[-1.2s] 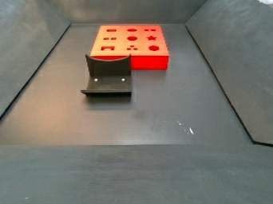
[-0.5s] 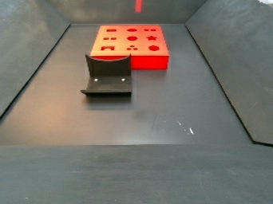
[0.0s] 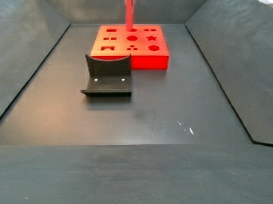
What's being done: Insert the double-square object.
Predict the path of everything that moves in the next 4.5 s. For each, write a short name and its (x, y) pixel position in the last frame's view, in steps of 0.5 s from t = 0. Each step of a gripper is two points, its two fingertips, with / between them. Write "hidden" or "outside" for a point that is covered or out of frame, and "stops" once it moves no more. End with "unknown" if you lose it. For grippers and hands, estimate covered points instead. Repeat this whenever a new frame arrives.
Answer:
red double-square peg: (130, 12) (118, 16) (115, 17) (114, 18) (111, 20) (109, 21) (108, 22) (110, 24) (111, 30) (112, 37)
robot gripper: (135, 5)/(125, 5) (121, 9)/(113, 7) (117, 10)/(112, 8) (115, 13)/(112, 10) (111, 14)/(110, 12) (108, 15)/(109, 13) (106, 16)/(108, 14) (109, 18)/(110, 15) (110, 25)/(111, 22) (111, 33)/(111, 30)

